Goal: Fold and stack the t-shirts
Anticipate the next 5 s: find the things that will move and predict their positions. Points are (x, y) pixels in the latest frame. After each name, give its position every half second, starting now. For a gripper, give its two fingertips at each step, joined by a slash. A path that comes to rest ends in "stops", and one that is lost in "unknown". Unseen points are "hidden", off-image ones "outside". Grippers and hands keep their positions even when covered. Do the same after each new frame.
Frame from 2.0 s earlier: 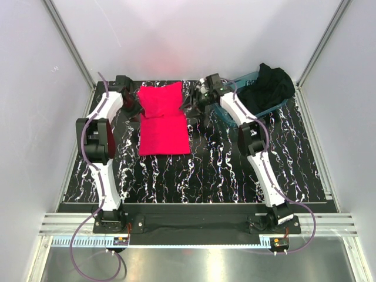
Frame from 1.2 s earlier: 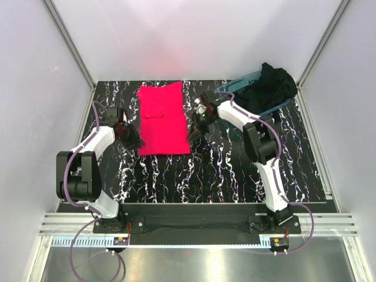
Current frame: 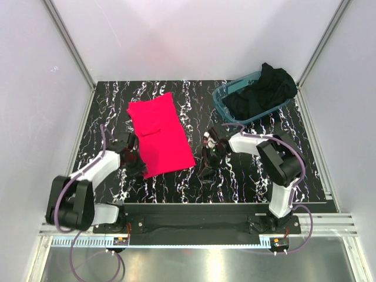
red t-shirt: (161, 136) (161, 136) (168, 135) (177, 136) (183, 138) stops
robot's left gripper: (144, 173)/(147, 171) (136, 144)/(141, 140) (144, 142)/(148, 140) (146, 147)/(152, 145) (146, 169)/(154, 165) (157, 177)/(164, 171) (159, 177)/(165, 169) (161, 181)/(167, 173) (163, 181)/(167, 175) (164, 180)/(166, 178) (164, 180)/(165, 179)
robot's right gripper: (199, 175)/(199, 175) (176, 137)/(180, 137) (183, 139)/(187, 139) (190, 144)/(200, 145) (204, 162)/(219, 162) (210, 171)/(217, 173) (211, 170)/(216, 173) (212, 171)/(217, 174) (210, 170)/(217, 174) (207, 171)/(214, 176) (209, 173)/(211, 174)

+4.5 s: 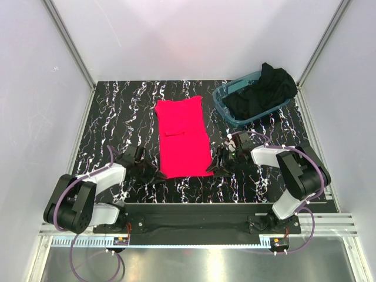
red t-shirt: (183, 138) (183, 138) (183, 144) (181, 139) (180, 133) (180, 129) (180, 124) (180, 124) (180, 132) (175, 158) (174, 162)
robot's left gripper: (164, 181)/(166, 178) (164, 180)/(165, 179) (159, 184)/(160, 183) (153, 176)/(154, 176) (157, 128)/(157, 128) (158, 111)/(158, 111) (155, 97)/(161, 93) (162, 114)/(166, 112) (162, 133)/(165, 132) (153, 167)/(159, 165) (141, 150)/(151, 147)
robot's right gripper: (207, 172)/(214, 176) (209, 173)/(211, 175) (212, 179)/(212, 179) (209, 168)/(209, 168) (204, 126)/(204, 126) (200, 112)/(200, 112) (199, 97)/(204, 100) (193, 111)/(199, 112) (194, 137)/(200, 137) (199, 169)/(208, 168) (192, 143)/(202, 141)

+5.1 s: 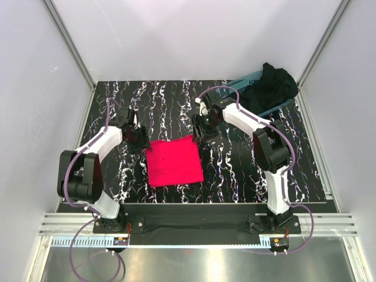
red t-shirt: (174, 162) (174, 162) (174, 161) (173, 160) (171, 155) (170, 151) (170, 150) (170, 150) (170, 150) (170, 150) (159, 143)
robot's left gripper: (142, 153)/(152, 149) (145, 148)/(153, 145) (148, 148)/(153, 146) (150, 139)/(150, 139) (151, 136)/(151, 136) (139, 122)/(147, 120) (151, 149)/(152, 149) (135, 139)/(149, 135) (139, 145)/(152, 142) (147, 140)/(155, 138) (144, 138)/(144, 138)
robot's right gripper: (194, 142)/(203, 141) (191, 141)/(197, 140) (191, 139)/(193, 139) (194, 138)/(194, 138) (194, 132)/(194, 132) (196, 115)/(202, 115) (188, 134)/(189, 134) (195, 138)/(200, 139) (209, 149)/(216, 149) (212, 155)/(219, 155) (213, 158)/(220, 158)

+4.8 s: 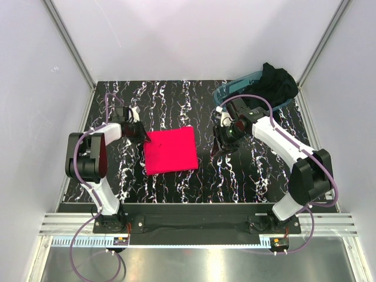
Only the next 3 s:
red t-shirt: (170, 150) (142, 132) (123, 113) (114, 102) stops
robot's left gripper: (149, 141)/(150, 141) (125, 119)/(125, 119) (108, 99)/(108, 99) (100, 86)/(100, 86) (92, 86)/(103, 85) (110, 74)/(129, 72) (147, 152)/(167, 151)
robot's right gripper: (213, 156)/(219, 156) (216, 164)/(222, 164) (216, 163)/(223, 163) (218, 162)/(225, 162) (220, 161)/(226, 162) (221, 154)/(229, 155) (223, 175)/(237, 181)

